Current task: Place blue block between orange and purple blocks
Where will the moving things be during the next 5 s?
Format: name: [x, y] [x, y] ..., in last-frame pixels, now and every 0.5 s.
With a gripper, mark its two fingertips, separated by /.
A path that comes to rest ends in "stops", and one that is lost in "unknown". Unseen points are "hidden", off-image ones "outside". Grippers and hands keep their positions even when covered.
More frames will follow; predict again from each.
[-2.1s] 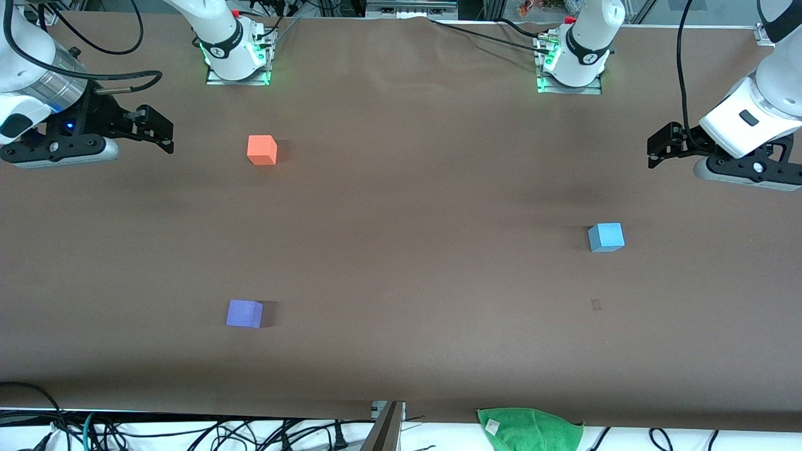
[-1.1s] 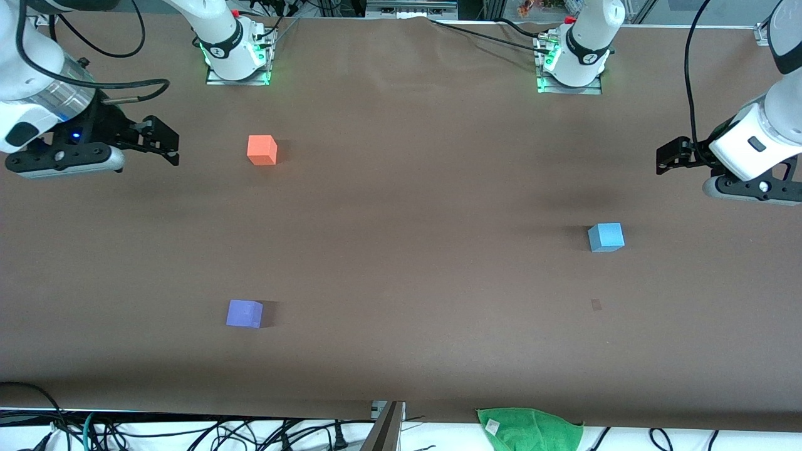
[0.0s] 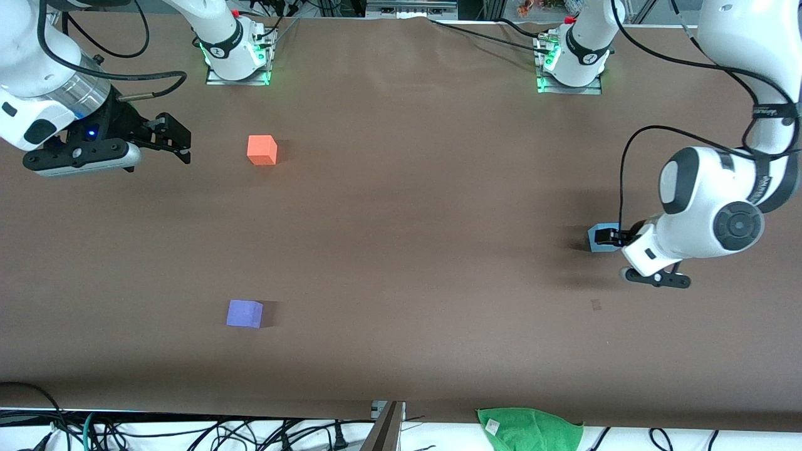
light blue block: [606, 237] [606, 237] [606, 237] [606, 237] [604, 243] hidden [434, 224] [424, 224] stops
robot's left gripper: [598, 240]/[635, 245] [587, 235]/[620, 240] [595, 235]/[630, 240] [591, 231]/[624, 236] [595, 239]/[615, 242] [533, 229]/[555, 233] [432, 210]/[452, 213] [410, 218]/[435, 221] [432, 216]/[469, 217] [513, 222]/[558, 221] [595, 226]/[645, 231]
robot's right gripper: [135, 168]/[186, 160] [135, 168]/[186, 160] [134, 168]/[185, 160] [134, 168]/[185, 161] [132, 168]/[183, 161] [132, 170]/[183, 163] [156, 197]/[202, 191] [156, 198]/[202, 192] [164, 198]/[210, 191] [210, 200]/[253, 194] [343, 208]/[380, 212]

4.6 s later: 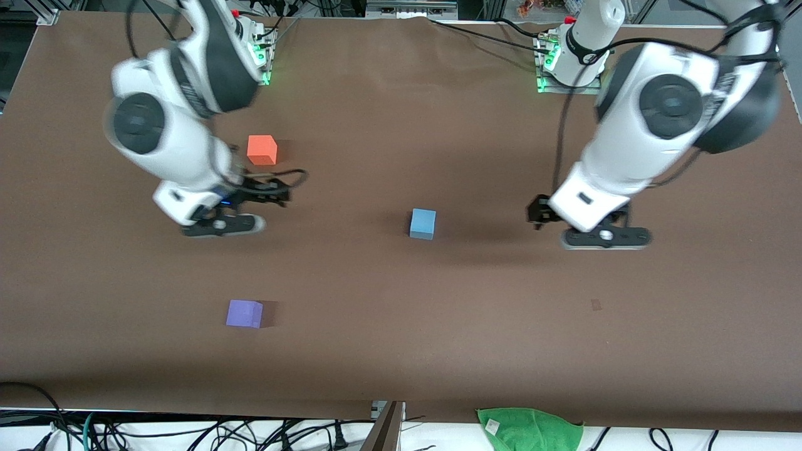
light blue block: [422, 224] [422, 224] [422, 224] [422, 224] [422, 224] [362, 246] [280, 250] [256, 232] stops
robot's left gripper: [542, 225]/[588, 225] [611, 228]/[662, 235] [616, 228]/[666, 237] [642, 217]/[695, 225] [653, 188]/[708, 197] [652, 157]/[707, 164] [656, 160]/[709, 165] [653, 163]/[705, 166] [631, 171]/[678, 175] [653, 172]/[700, 174] [653, 171]/[700, 174]
robot's right gripper: [243, 207]/[284, 203] [369, 208]/[404, 213] [405, 217]/[437, 222] [409, 220]/[441, 223] [408, 228]/[428, 230] [355, 244]/[375, 243] [270, 245]/[290, 241] [249, 233]/[268, 230] [251, 231]/[270, 229] [247, 232]/[266, 231] [239, 233]/[272, 232]

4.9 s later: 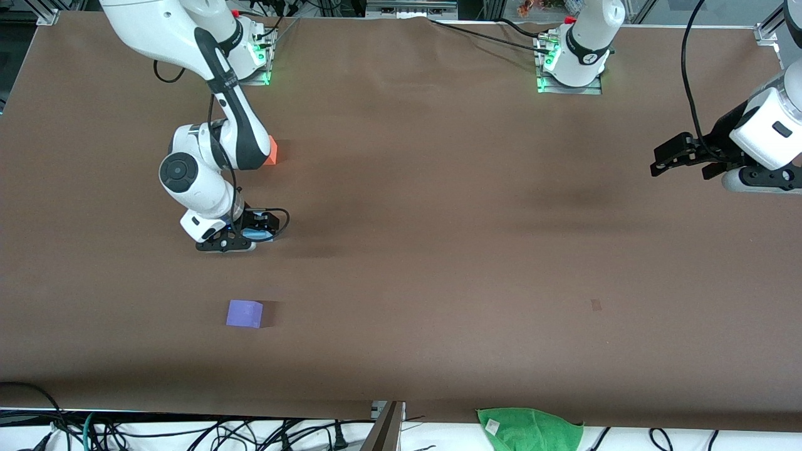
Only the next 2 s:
robot's right gripper: [240, 232]/[272, 231] [231, 224]/[266, 222] [182, 183]/[225, 178] [154, 162]/[201, 158] [141, 166]/[188, 162]

